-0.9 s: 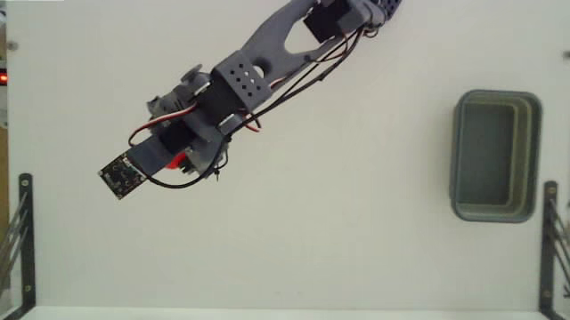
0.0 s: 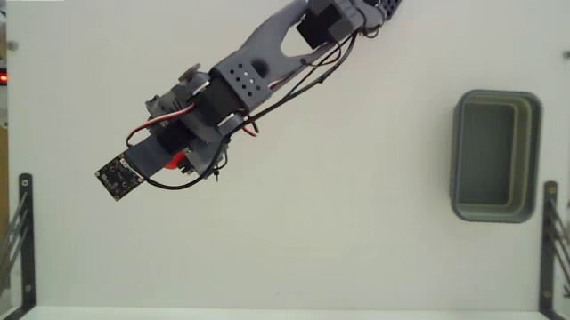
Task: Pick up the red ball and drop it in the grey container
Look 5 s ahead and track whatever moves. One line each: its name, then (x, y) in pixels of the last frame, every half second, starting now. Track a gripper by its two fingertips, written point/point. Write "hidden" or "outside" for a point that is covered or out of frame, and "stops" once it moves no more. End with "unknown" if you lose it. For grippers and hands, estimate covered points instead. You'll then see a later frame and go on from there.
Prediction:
red ball: (175, 149) (175, 149) (175, 149) (181, 155) (219, 178) (276, 209) (365, 229) (445, 213) (493, 189) (501, 186) (510, 184)
gripper: (172, 161)/(212, 134) (172, 161)/(212, 134) (172, 161)/(212, 134) (173, 161)/(212, 135) (206, 190)/(240, 157) (285, 228)/(304, 185) (382, 242)/(382, 194) (466, 219)/(449, 173) (518, 187)/(490, 146) (532, 180)/(500, 141) (533, 179)/(501, 140)

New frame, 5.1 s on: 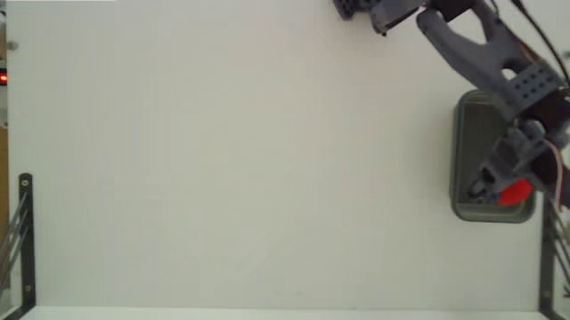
red ball: (511, 183) (496, 183) (480, 185) stops
gripper: (533, 179)/(501, 140) (536, 177)/(481, 110) (536, 177)/(481, 110) (536, 177)/(481, 110) (536, 177)/(481, 110) (536, 177)/(481, 110) (534, 177)/(479, 109) (514, 176)/(465, 106) (477, 174)/(440, 99) (436, 164)/(414, 87) (406, 148)/(396, 73)

